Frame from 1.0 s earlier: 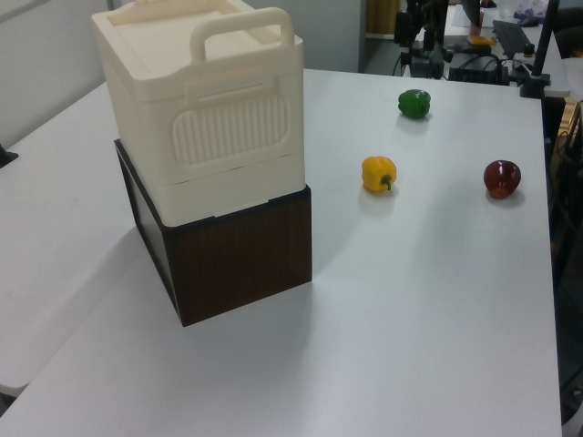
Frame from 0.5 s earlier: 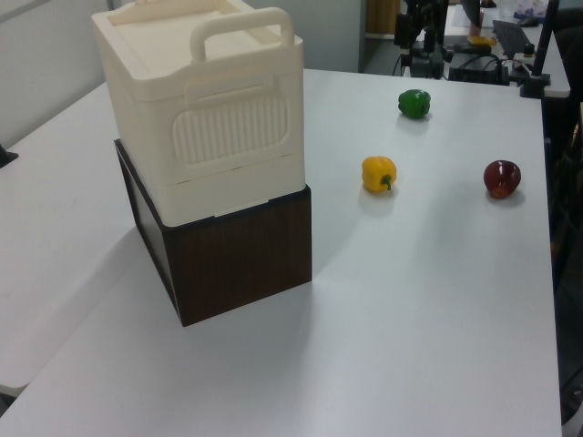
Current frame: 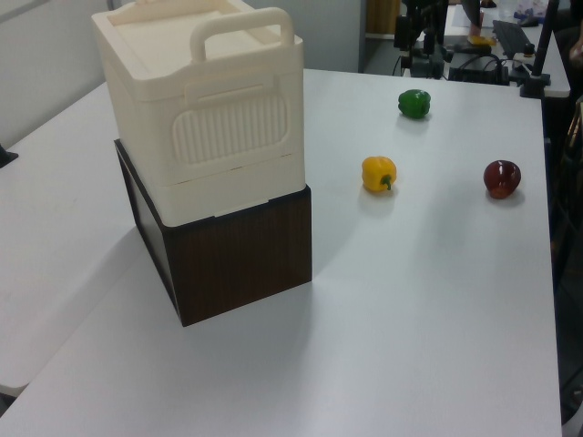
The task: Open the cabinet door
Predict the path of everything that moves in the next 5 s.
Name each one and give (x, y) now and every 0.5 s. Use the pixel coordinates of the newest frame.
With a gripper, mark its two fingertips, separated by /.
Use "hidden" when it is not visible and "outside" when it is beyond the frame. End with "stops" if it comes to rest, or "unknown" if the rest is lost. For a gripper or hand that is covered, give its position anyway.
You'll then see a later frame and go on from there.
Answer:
gripper: (427, 56)/(407, 69) (426, 57)/(406, 70) (426, 58)/(405, 71) (426, 60)/(405, 74) (425, 60)/(405, 74) (426, 62)/(405, 76) (427, 64)/(407, 78) (417, 71)/(399, 85) (379, 83)/(375, 94) (339, 74)/(342, 88) (322, 81)/(333, 98)

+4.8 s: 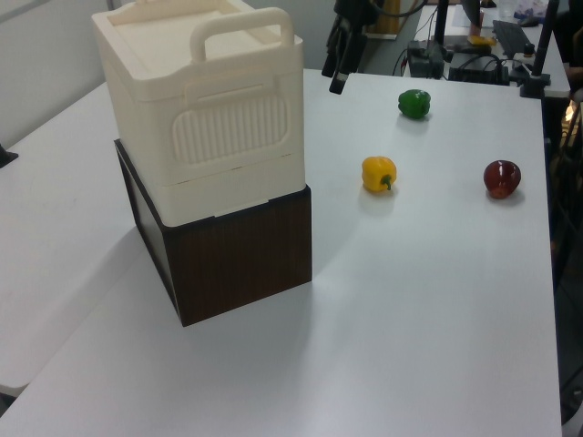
cream cabinet door: hidden hidden hidden hidden hidden (287, 85) (306, 77) (312, 70) (314, 65) stops
gripper: (327, 78)/(334, 94) (314, 88)/(326, 105) (296, 105)/(305, 120) (296, 112)/(299, 116) (297, 112)/(299, 116) (320, 106)/(323, 109) (375, 88)/(379, 91) (410, 52)/(422, 66) (434, 43)/(423, 57) stops

